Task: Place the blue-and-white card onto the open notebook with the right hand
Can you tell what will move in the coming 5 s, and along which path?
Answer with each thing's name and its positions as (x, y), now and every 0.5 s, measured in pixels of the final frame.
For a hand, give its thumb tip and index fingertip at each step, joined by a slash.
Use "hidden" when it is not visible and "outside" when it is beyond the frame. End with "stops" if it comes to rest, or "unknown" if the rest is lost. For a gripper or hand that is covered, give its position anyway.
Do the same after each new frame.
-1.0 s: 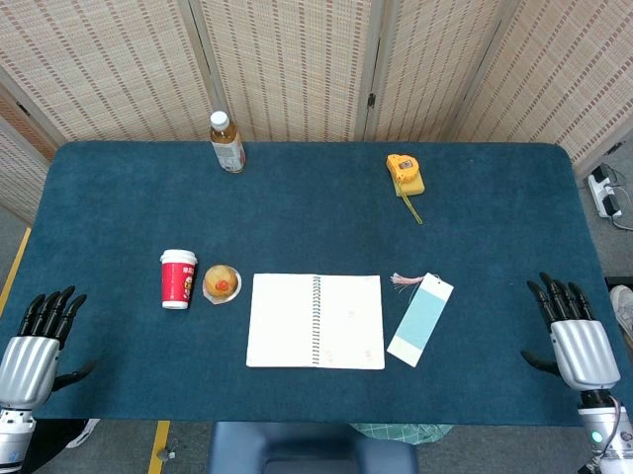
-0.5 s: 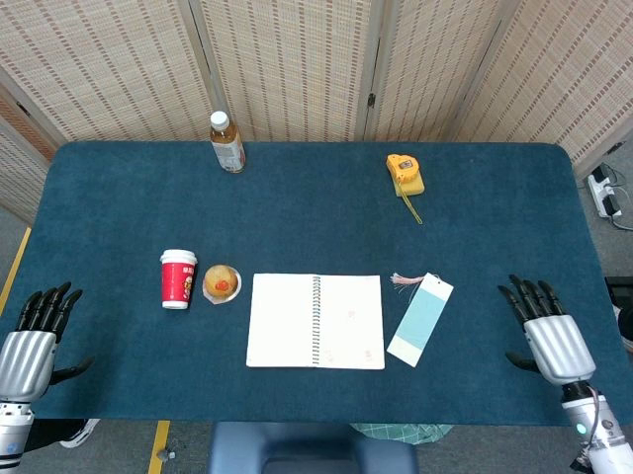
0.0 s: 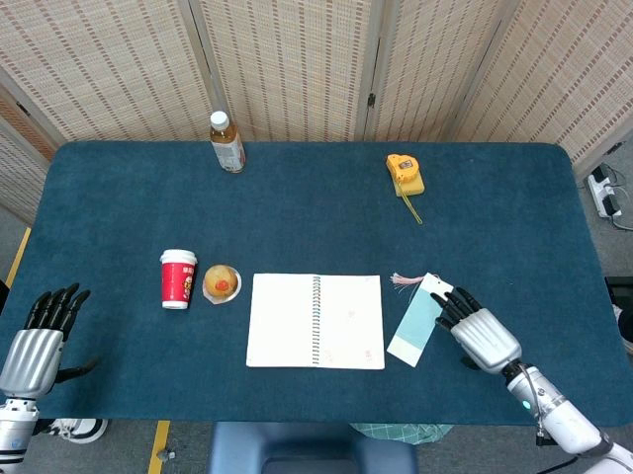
blue-and-white card with tassel: (420, 320) (420, 320) (420, 320) (421, 320) (420, 319) (404, 311) (347, 308) (340, 318) (326, 306) stops
left robot hand: (98, 360)/(89, 291) (88, 358)/(76, 289) (87, 358)/(74, 289) (87, 357)/(73, 288) (87, 357)/(73, 289) (88, 357)/(74, 289) (85, 356)/(70, 287) stops
right robot hand: (462, 359)/(436, 320) (431, 355)/(402, 318) (427, 352)/(398, 319) (425, 350)/(397, 319) (421, 346)/(394, 319) (404, 336)/(382, 312) (349, 338)/(328, 320) (339, 348)/(319, 335) (334, 342)/(320, 332) (348, 326)/(322, 301) (360, 302)/(338, 262)

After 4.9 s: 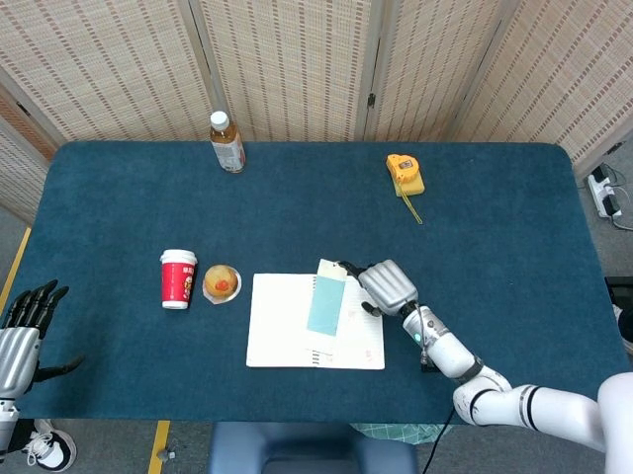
blue-and-white card with tassel: (326, 306) (326, 306) (326, 306) (326, 311) (330, 321) (331, 325) stops
left robot hand: (82, 357)/(67, 287) (80, 354)/(61, 286) (78, 352)/(58, 284) stops
right robot hand: (363, 304)/(339, 263) (349, 293)/(333, 258) (346, 289)/(333, 256) (338, 294)/(325, 261) (336, 303)/(319, 271) (337, 311)/(318, 279) (338, 329)/(316, 298) (333, 342)/(310, 311) (331, 337)/(309, 308) (336, 333)/(314, 304) (340, 330)/(318, 298)

